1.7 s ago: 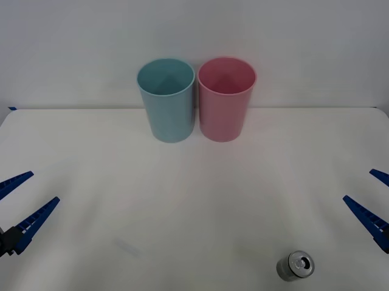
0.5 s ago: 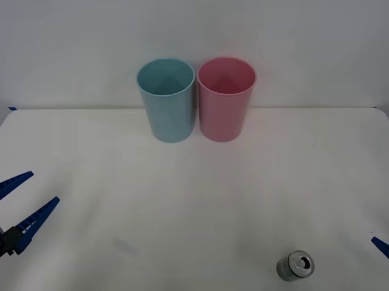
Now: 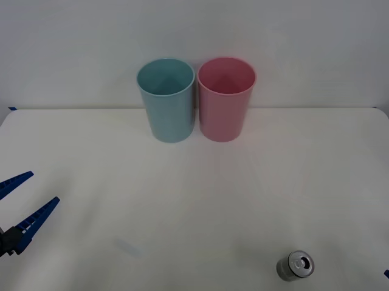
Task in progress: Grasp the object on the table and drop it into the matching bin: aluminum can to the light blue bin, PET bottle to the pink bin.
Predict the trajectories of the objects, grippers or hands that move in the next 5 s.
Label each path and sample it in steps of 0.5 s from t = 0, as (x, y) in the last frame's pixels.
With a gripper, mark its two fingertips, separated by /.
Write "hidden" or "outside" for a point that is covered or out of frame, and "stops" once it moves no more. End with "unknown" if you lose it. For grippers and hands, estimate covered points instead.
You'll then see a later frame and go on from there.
black and silver aluminum can: (295, 266) (295, 266) (295, 266) (295, 266) (295, 266) (295, 266) (295, 266) (295, 266) (295, 265) (295, 261) (298, 253)
robot's right gripper: outside outside outside outside/(367, 274) outside/(342, 269) outside/(323, 260) (283, 282)/(306, 248) (272, 275)/(294, 241) (272, 269)/(290, 243) (281, 256)/(282, 254) (284, 250)/(286, 248)

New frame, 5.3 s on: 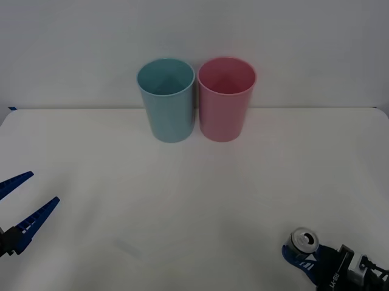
black and silver aluminum can: (301, 246) (290, 219) (275, 186) (257, 146) (238, 114) (220, 82) (200, 63) (175, 50) (162, 45) (159, 52) (153, 79)
robot's right gripper: (286, 242)/(288, 240) (276, 216)/(277, 214) (261, 184)/(262, 182) (242, 145)/(244, 143) (223, 114)/(225, 112) (206, 83)/(209, 81) (188, 63)/(190, 62) (166, 51)/(168, 50) (154, 45)/(157, 45) (151, 47)/(160, 44) (138, 51)/(172, 38)

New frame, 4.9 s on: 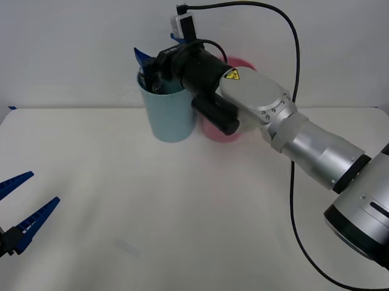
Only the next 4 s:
robot's right gripper: (138, 50)/(170, 38) (152, 65)/(185, 49) (187, 98)/(218, 78) (226, 132)/(255, 106) (259, 160)/(286, 129) (290, 189)/(316, 154) (307, 208)/(330, 175) (321, 221)/(344, 190) (330, 228)/(353, 196)

